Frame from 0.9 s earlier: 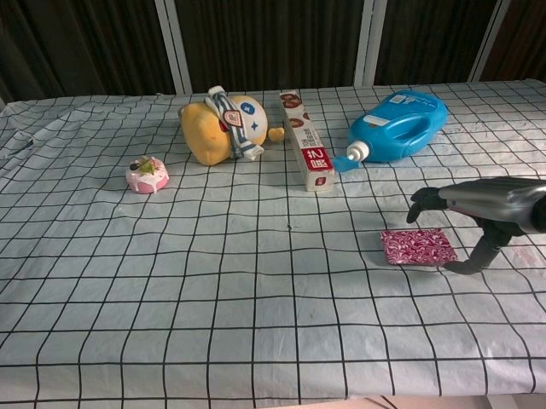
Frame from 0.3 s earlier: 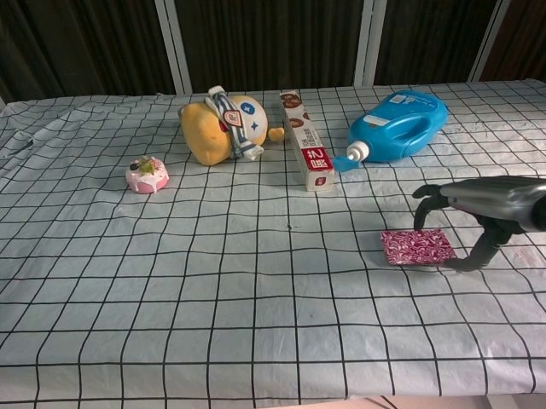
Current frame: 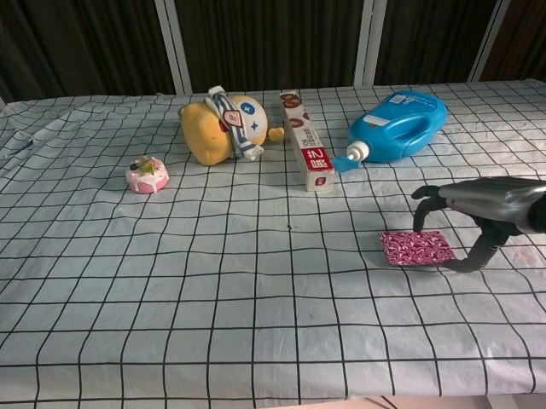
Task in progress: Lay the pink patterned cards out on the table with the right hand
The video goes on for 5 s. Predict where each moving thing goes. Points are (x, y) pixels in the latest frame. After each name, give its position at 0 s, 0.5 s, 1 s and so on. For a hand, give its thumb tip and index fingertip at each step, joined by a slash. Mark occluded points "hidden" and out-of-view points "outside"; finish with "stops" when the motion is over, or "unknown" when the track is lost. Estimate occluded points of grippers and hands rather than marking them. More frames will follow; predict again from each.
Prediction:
pink patterned card: (417, 248) (415, 248) (453, 207) (476, 216) (479, 221) stops
pink patterned card: hidden hidden (417, 249) (417, 249) (417, 249) (417, 249) (418, 248) (423, 225) (416, 207) (407, 206) (406, 207)
five-fingered robot hand: (442, 264)/(416, 231) (439, 264)/(415, 231) (479, 222)/(459, 193) (505, 228)/(476, 188) (474, 245)/(437, 198) (448, 261)/(415, 218) (439, 266)/(412, 229) (444, 243)/(422, 209) (435, 224)/(417, 192) (441, 218)/(417, 170) outside

